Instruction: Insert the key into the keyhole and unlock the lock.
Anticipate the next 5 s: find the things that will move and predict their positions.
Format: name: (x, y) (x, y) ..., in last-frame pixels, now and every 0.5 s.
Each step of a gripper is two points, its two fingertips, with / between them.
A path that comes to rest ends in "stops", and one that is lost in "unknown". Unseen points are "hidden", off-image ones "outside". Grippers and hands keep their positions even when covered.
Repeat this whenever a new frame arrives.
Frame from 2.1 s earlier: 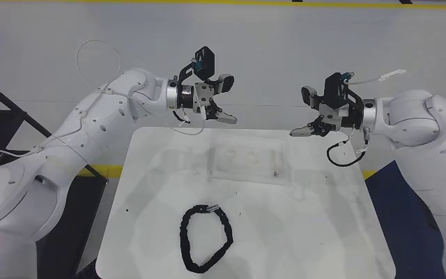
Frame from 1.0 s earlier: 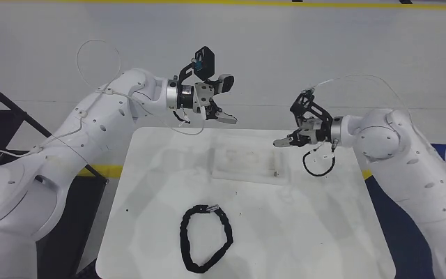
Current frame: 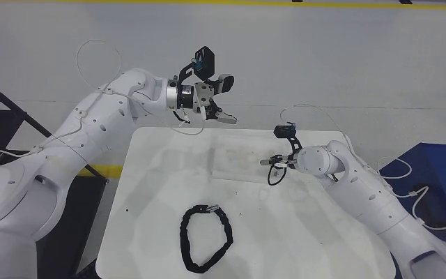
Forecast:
small metal key: (276, 174) (276, 174) hidden hidden hidden hidden hidden hidden (281, 146) (293, 140) (296, 138)
robot's right gripper: (259, 163)/(291, 161) (259, 163)/(290, 162) (253, 172)/(286, 172) (262, 174)/(281, 174) (266, 176)/(277, 176) (270, 173)/(276, 174) (274, 171)/(274, 171) (271, 162)/(271, 162) (276, 151)/(276, 151) (297, 138)/(297, 138) (297, 138)/(297, 138)

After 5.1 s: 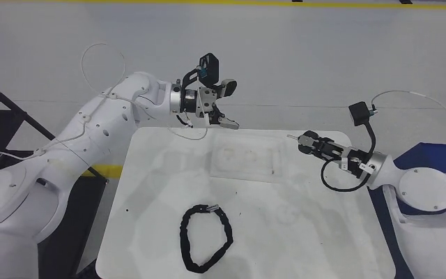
small metal key: (296, 138) (296, 138) (296, 138) (296, 138) (296, 138) (296, 138) (296, 138) (296, 138) (296, 138) (287, 156) (278, 173)
black chain lock: (206, 237) (206, 237) (206, 237) (206, 237) (206, 237) (206, 237) (206, 237) (206, 235) (206, 233) (220, 214) (233, 195)
robot's left gripper: (235, 85)/(238, 128) (236, 144)/(232, 185) (228, 175)/(220, 214) (226, 177)/(218, 215) (218, 175)/(216, 213) (210, 187)/(207, 227) (210, 188)/(208, 225) (213, 202)/(213, 212) (217, 199)/(217, 200) (233, 191)/(233, 191) (245, 178)/(245, 178)
robot's right gripper: (297, 138)/(297, 138) (297, 138)/(297, 138) (297, 138)/(297, 138) (297, 138)/(297, 138) (297, 138)/(297, 138) (297, 138)/(297, 138) (297, 138)/(297, 138) (297, 138)/(297, 138) (297, 138)/(297, 138) (282, 167)/(282, 167) (274, 178)/(274, 178)

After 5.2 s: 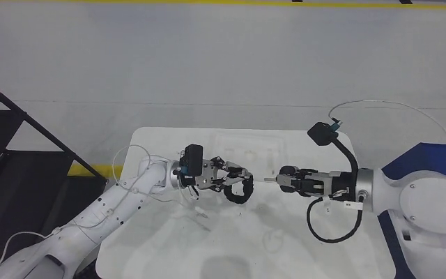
black chain lock: (238, 188) (239, 187) (244, 193) (248, 193) (249, 189) (249, 190) (249, 191) (249, 190) (249, 192) stops
robot's left gripper: (244, 172)/(244, 173) (244, 172)/(244, 172) (253, 180)/(253, 181) (257, 175)/(257, 176) (258, 174)/(258, 175) (259, 176)/(259, 177) (257, 175)/(257, 176) (258, 177)/(258, 177) (259, 178)/(259, 178) (261, 179)/(261, 179) (263, 180)/(264, 181)

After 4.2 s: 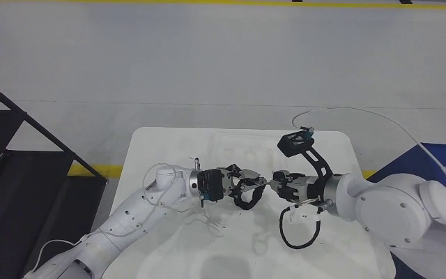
small metal key: (268, 183) (267, 180) (266, 178) (262, 177) (257, 177) (255, 179) (254, 184) (253, 186) (254, 185) (255, 192) (256, 204)
black chain lock: (249, 193) (249, 193) (248, 194) (243, 193) (237, 190) (237, 192) (236, 198) (235, 199) (235, 199) (233, 204) (231, 213)
robot's left gripper: (260, 178)/(260, 179) (262, 179)/(263, 180) (262, 180)/(262, 181) (250, 173)/(250, 174) (251, 171)/(251, 171) (249, 176)/(249, 177) (247, 184)/(247, 184) (246, 185)/(246, 185) (247, 185)/(246, 185) (248, 187)/(248, 187) (243, 204)/(243, 204)
robot's right gripper: (269, 183)/(270, 183) (269, 183)/(270, 183) (262, 181)/(269, 178) (247, 208)/(274, 162) (250, 201)/(275, 155) (254, 212)/(267, 159) (259, 211)/(262, 159) (256, 184)/(256, 183) (255, 185)/(256, 184) (256, 188)/(256, 187) (259, 194)/(283, 161)

